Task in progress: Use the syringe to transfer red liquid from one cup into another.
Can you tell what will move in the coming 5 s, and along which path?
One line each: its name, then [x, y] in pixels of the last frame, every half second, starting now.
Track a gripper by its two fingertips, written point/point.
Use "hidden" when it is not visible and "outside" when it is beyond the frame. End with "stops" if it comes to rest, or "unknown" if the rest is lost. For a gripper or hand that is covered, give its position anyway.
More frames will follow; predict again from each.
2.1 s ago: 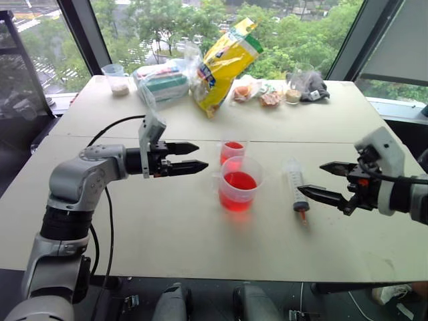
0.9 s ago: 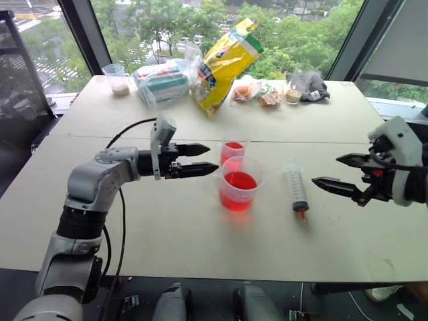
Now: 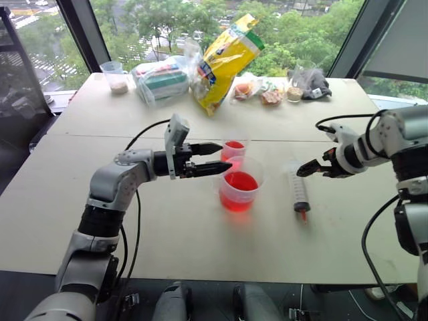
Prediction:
clear plastic syringe: [297, 189] [300, 189] [305, 182] [298, 132] [264, 111] [237, 165] [237, 166] [243, 165] [245, 165] [245, 162] [245, 159]
left gripper: [223, 147]/[233, 165] [219, 148]/[229, 166] [216, 148]/[227, 165] [218, 141]/[227, 158] [220, 126]/[228, 143] [224, 118]/[231, 137] [238, 121]/[244, 138] [251, 133]/[252, 135] [252, 131]/[253, 133] [251, 126]/[253, 129] [250, 121]/[251, 124]
right gripper: [296, 175]/[300, 169] [289, 178]/[294, 168] [289, 175]/[295, 163] [281, 129]/[297, 121] [248, 112]/[271, 101] [224, 164]/[242, 155] [225, 165]/[242, 156] [231, 164]/[248, 155] stops

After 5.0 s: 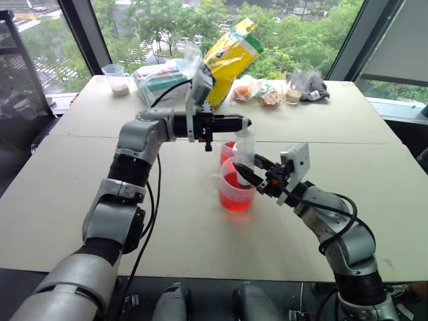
clear plastic syringe: [245, 159] [237, 156] [249, 128] [251, 124] [252, 89] [247, 103] [244, 110] [244, 112] [244, 113] [242, 112] [241, 110]
left gripper: [250, 121]/[251, 124] [242, 106]/[249, 122] [223, 124]/[228, 138] [208, 118]/[215, 131] [196, 110]/[205, 123] [219, 94]/[229, 108] [247, 79]/[258, 93] [258, 81]/[260, 84] [257, 84]/[259, 86] [245, 84]/[250, 91] [227, 80]/[238, 96]
right gripper: [233, 162]/[250, 154] [223, 161]/[241, 152] [233, 132]/[253, 124] [236, 128]/[255, 120] [239, 91]/[257, 84] [235, 105]/[251, 99] [233, 112]/[248, 105] [233, 115]/[248, 107] [233, 114]/[248, 107] [231, 111]/[247, 105] [229, 108]/[246, 102]

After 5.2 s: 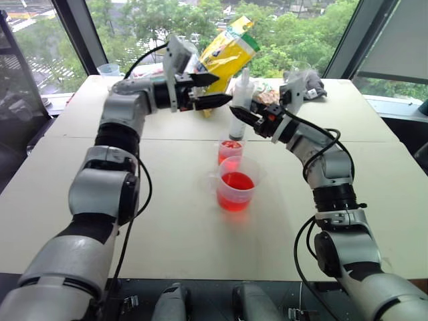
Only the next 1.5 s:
clear plastic syringe: [240, 109] [241, 104] [295, 106] [310, 166]
left gripper: [220, 78]/[233, 98] [199, 106]/[209, 126] [202, 124]/[212, 144] [207, 133]/[217, 154]
right gripper: [229, 106]/[245, 100] [230, 102]/[247, 96] [285, 99]/[294, 95] [297, 158]/[307, 148]

